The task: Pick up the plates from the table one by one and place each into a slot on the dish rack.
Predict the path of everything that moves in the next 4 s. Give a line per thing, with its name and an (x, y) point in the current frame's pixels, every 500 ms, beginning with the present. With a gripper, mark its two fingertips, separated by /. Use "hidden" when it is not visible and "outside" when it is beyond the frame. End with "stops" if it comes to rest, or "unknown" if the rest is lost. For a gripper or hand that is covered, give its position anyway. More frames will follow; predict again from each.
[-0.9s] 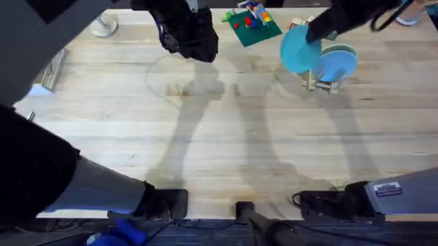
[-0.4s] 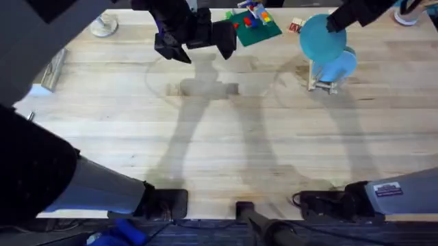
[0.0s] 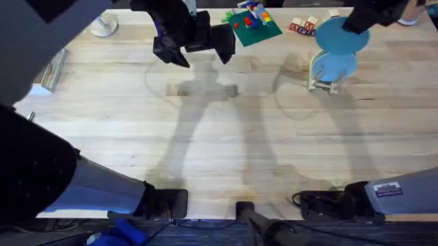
teal plate: (342, 36) (356, 49) (355, 52) (349, 57) (343, 62) (338, 67) (335, 70) (332, 67) (333, 66)
robot's left gripper: (190, 63)/(223, 58) (180, 89)/(214, 85) (176, 97)/(212, 92) stops
robot's right gripper: (347, 25)/(347, 25) (358, 39)/(358, 39) (357, 42)/(357, 42) (355, 48)/(355, 48) (350, 50)/(350, 50) (342, 57)/(342, 57) (343, 63)/(342, 52) (337, 67)/(335, 35) (313, 63)/(321, 32)

